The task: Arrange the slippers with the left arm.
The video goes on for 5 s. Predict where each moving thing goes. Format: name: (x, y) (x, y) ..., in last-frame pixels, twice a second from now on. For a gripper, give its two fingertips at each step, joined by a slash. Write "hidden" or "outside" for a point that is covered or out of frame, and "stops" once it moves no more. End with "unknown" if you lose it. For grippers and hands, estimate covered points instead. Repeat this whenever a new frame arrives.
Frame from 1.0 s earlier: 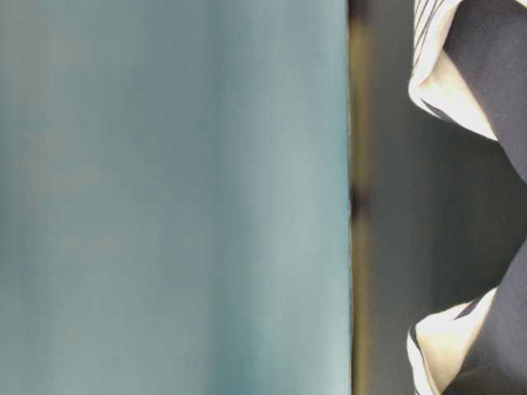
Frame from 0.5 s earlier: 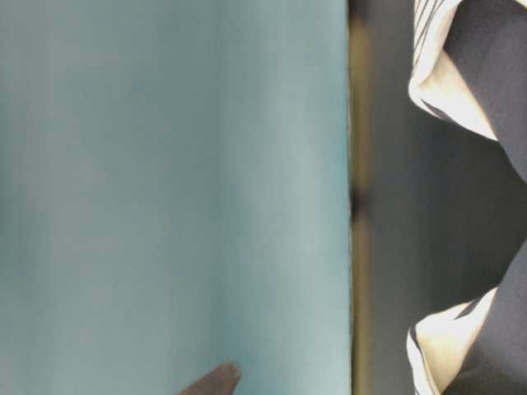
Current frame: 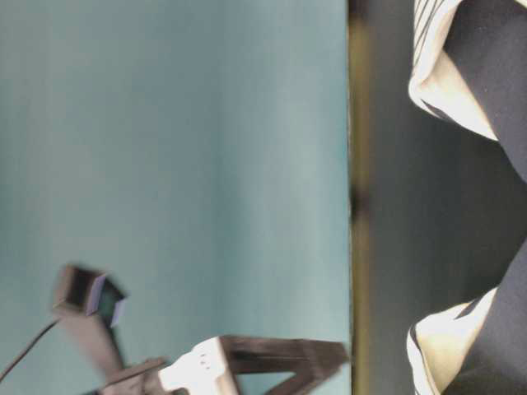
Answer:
navy slipper with striped trim: (484, 350) (484, 350) (487, 357) (411, 330) (428, 318) (469, 309) (480, 296) (478, 288) (473, 283) stops
black and white gripper: (347, 355)/(340, 347) (463, 383)/(452, 380) (450, 382)/(443, 379) (381, 315)/(376, 312) (386, 289)/(381, 286) (424, 283)/(416, 281) (445, 273)/(436, 272) (445, 267)/(435, 267) (442, 272)/(403, 252) (385, 133)/(327, 107) (437, 58)/(395, 31)

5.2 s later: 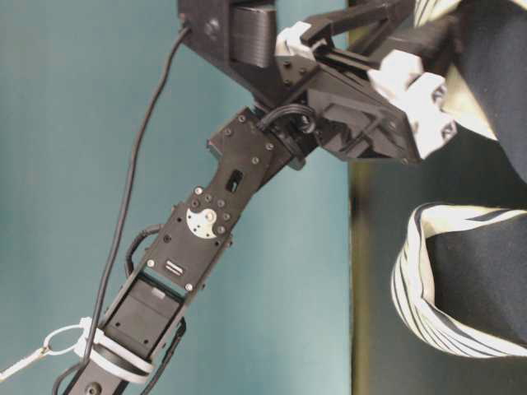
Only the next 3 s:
navy slipper with striped trim: (471, 281) (471, 281) (471, 281) (472, 287) (474, 300) stops
navy slipper with striped trim: (483, 70) (420, 59) (452, 107) (473, 141) (478, 154) (477, 145) (479, 151)
black and white gripper: (458, 29)/(422, 2) (396, 21)/(387, 18) (415, 86)/(408, 89) (437, 131)/(428, 137) (459, 145)/(449, 151) (458, 143)/(448, 150) (468, 141)/(448, 157)

